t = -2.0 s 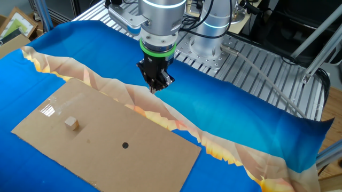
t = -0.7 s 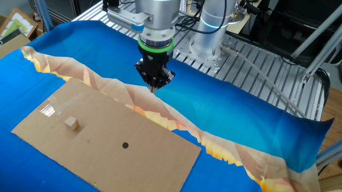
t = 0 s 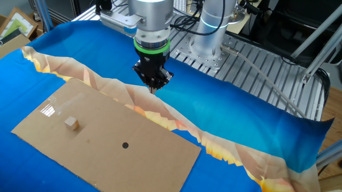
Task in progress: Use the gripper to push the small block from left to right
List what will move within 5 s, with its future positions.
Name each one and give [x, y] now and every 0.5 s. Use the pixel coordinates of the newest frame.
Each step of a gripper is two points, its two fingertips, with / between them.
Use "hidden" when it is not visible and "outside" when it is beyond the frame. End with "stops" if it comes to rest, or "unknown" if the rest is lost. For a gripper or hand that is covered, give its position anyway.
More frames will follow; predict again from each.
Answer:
gripper: [153, 96]/[153, 96] [153, 97]/[153, 97] [153, 97]/[153, 97] [154, 95]/[154, 95] [154, 96]/[154, 96] [154, 96]/[154, 96] [154, 96]/[154, 96] [154, 97]/[154, 97] [154, 96]/[154, 96] [149, 100]/[149, 100] [122, 104]/[122, 104]

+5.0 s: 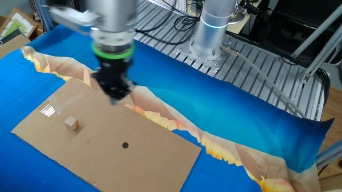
gripper: [116, 105]/[116, 105] [78, 109]/[78, 109] [42, 113]/[42, 113] [20, 112]/[20, 112] [24, 109]/[24, 109] [22, 111]/[22, 111] [25, 111]/[25, 111] [23, 112]/[23, 112] [23, 106]/[23, 106] stops

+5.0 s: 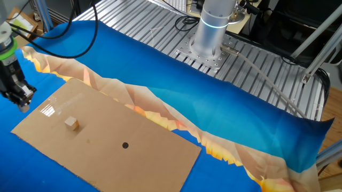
gripper: [23, 107]/[23, 107] [22, 108]/[22, 108] [24, 106]/[24, 106] [18, 106]/[18, 106] [32, 100]/[32, 100] [35, 100]/[35, 100] [42, 96]/[42, 96] [43, 95]/[43, 95] [43, 95]/[43, 95] [51, 92]/[51, 92] [53, 92]/[53, 92]

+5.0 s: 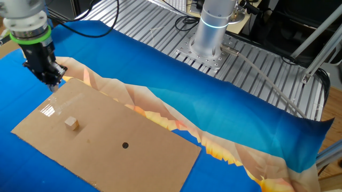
gripper: [53, 92]/[53, 92] [52, 98]/[52, 98] [53, 98]/[53, 98] [52, 98]/[52, 98] [50, 97]/[50, 97] [51, 105]/[51, 105] [46, 116]/[46, 116] [55, 113]/[55, 113] [54, 116]/[54, 116] [54, 119]/[54, 119] [56, 121]/[56, 121]

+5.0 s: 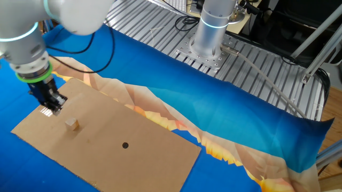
small wooden block: [72, 124] [72, 124] [72, 124] [72, 124] [73, 124] [76, 127] [79, 128] [79, 128] [79, 128] [87, 134] [87, 134]
gripper: [52, 117]/[52, 117] [54, 118]/[54, 118] [56, 120]/[56, 120] [58, 124]/[58, 124] [59, 125]/[59, 125] [60, 125]/[60, 125] [62, 126]/[62, 126] [66, 129]/[66, 129] [70, 131]/[70, 131] [72, 132]/[72, 132] [74, 134]/[74, 134]

